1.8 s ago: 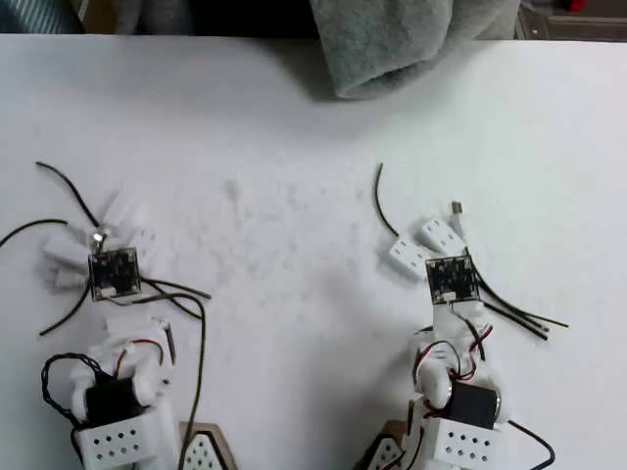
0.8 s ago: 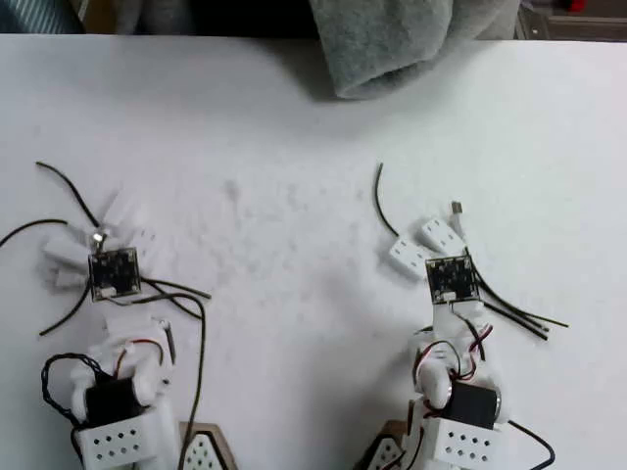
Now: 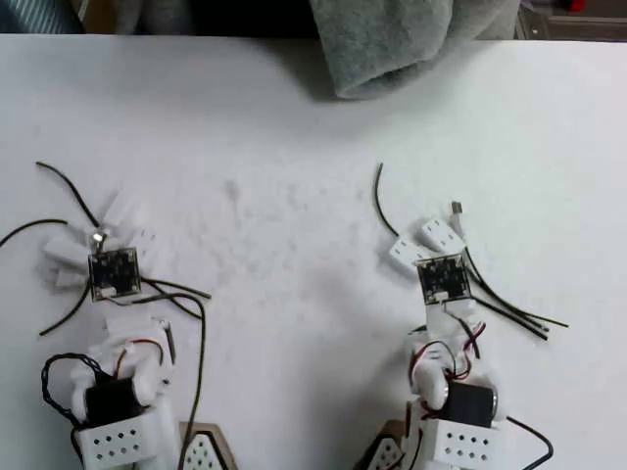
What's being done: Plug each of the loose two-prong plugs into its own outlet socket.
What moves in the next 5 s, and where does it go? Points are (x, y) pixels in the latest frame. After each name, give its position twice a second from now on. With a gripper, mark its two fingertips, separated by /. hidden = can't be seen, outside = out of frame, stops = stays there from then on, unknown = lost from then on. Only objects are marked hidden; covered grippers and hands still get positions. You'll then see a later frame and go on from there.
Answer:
white outlet socket with black cord: (435, 272) (435, 272) (435, 272) (435, 272) (435, 273) (435, 274) (375, 266) (314, 258) (278, 253) stops
white two-prong plug with black cord: (411, 238) (411, 238) (411, 238) hidden hidden hidden hidden hidden (321, 219) (316, 222) (312, 225)
right gripper: (432, 297)/(442, 296) (412, 300)/(422, 297) (434, 263)/(478, 258) (418, 249)/(479, 215) (396, 259)/(443, 215) (400, 264)/(431, 235) (353, 253)/(386, 228) (307, 242)/(341, 221) (289, 230)/(324, 213) (314, 217)/(351, 204) (338, 204)/(377, 194)

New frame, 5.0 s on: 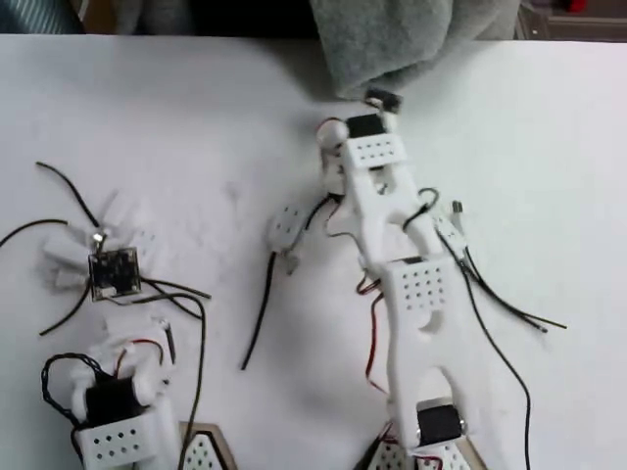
white two-prong plug with black cord: (312, 225) (312, 225) (320, 227) (334, 230) (342, 232) (342, 232) (334, 229) (335, 225) (387, 205) (481, 198) (520, 188)
right gripper: (338, 204)/(377, 194) (338, 188)/(377, 190) (362, 176)/(400, 183) (403, 167)/(439, 175) (437, 158)/(473, 167) (390, 175)/(425, 175) (350, 191)/(382, 187) (351, 192)/(371, 189) (413, 174)/(423, 174) (529, 171)/(538, 175) (553, 138)/(583, 152)

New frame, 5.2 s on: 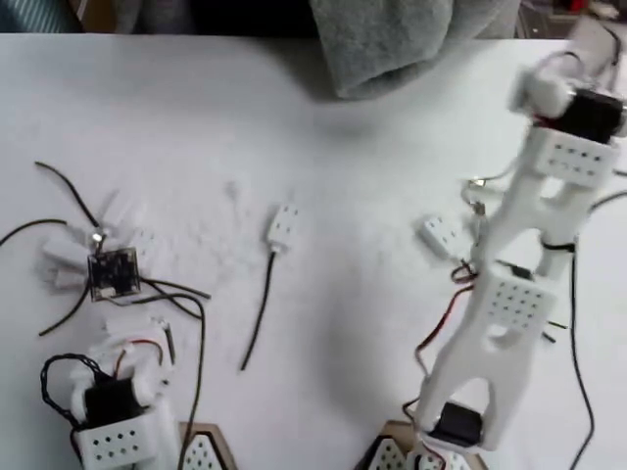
white two-prong plug with black cord: (517, 178) hidden hidden (524, 194) stops
left gripper: (122, 292)/(131, 291) (122, 292)/(131, 291) (120, 291)/(130, 290) (96, 293)/(112, 291) (60, 285)/(84, 282) (47, 247)/(73, 248) (57, 243)/(97, 237) (66, 245)/(108, 230) (72, 245)/(104, 230) (75, 248)/(99, 238) (68, 242)/(78, 239)
right gripper: (534, 113)/(578, 132) (451, 2)/(573, 5) (433, 89)/(554, 98) (396, 214)/(494, 214) (403, 260)/(480, 246) (400, 287)/(467, 272) (393, 294)/(457, 276) (390, 296)/(452, 274) stops

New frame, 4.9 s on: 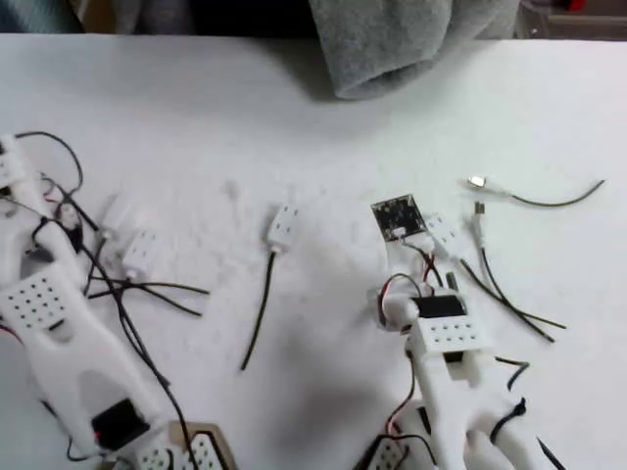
left gripper: (69, 253)/(78, 250) (67, 199)/(77, 195) (150, 223)/(159, 229) (182, 311)/(189, 318) (191, 327)/(198, 334) (193, 327)/(201, 335) (194, 325)/(202, 334) (196, 321)/(212, 340) (196, 308)/(218, 341) (194, 297)/(220, 334) (193, 291)/(221, 331)

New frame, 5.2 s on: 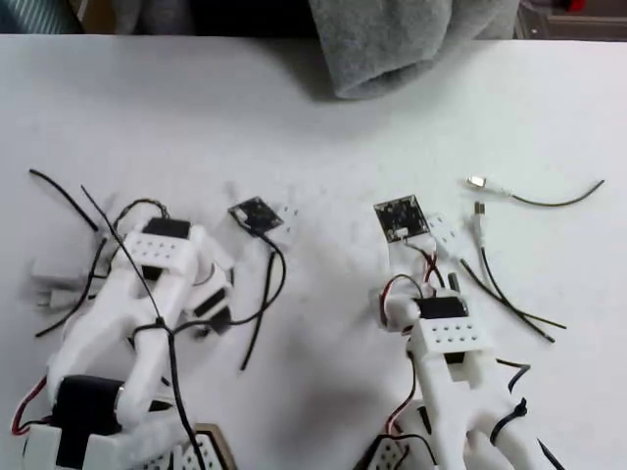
white two-prong plug with black cord: (208, 280) (206, 278) (206, 278) (205, 278) (203, 280) (200, 283) (198, 282) (195, 280) (202, 258) (223, 206) (196, 162)
white outlet socket with black cord: (82, 275) (82, 273) (90, 261) (90, 261) (90, 261) (89, 261) (88, 260) stops
left gripper: (193, 289)/(221, 331) (192, 288)/(218, 326) (193, 286)/(221, 324) (194, 288)/(223, 318) (194, 295)/(216, 312) (194, 304)/(215, 317) (193, 310)/(209, 321) (192, 315)/(203, 324) (201, 294)/(209, 302) (226, 233)/(235, 240) (208, 195)/(226, 196)

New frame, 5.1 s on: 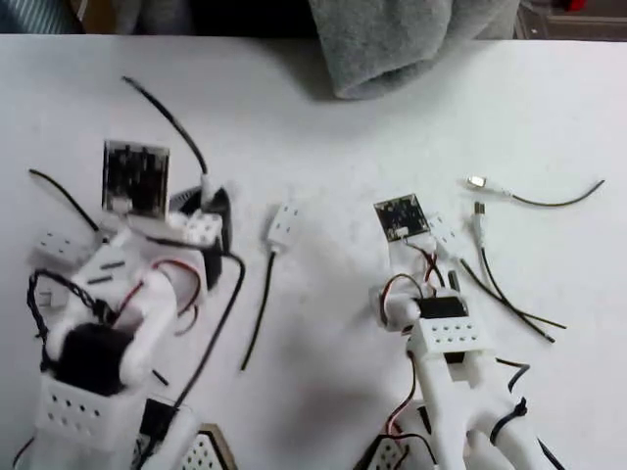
white two-prong plug with black cord: (188, 154) (202, 186) (222, 221) (234, 218) (234, 206) (234, 207) (225, 213) (219, 232) (221, 233) (219, 236) (214, 242)
left gripper: (203, 188)/(222, 188) (217, 221)/(235, 223) (237, 252)/(256, 250) (256, 235)/(276, 234) (264, 203)/(281, 210) (262, 203)/(281, 210) (257, 201)/(273, 209) (259, 200)/(271, 207) (263, 202)/(272, 210) (261, 201)/(271, 208) (256, 198)/(267, 206)
right gripper: (390, 296)/(453, 274) (390, 296)/(453, 274) (390, 296)/(453, 274) (388, 292)/(451, 270) (371, 280)/(436, 248) (314, 251)/(380, 193) (286, 225)/(350, 174) (307, 208)/(359, 167) (321, 214)/(373, 175) (294, 225)/(345, 179) (289, 211)/(338, 166)

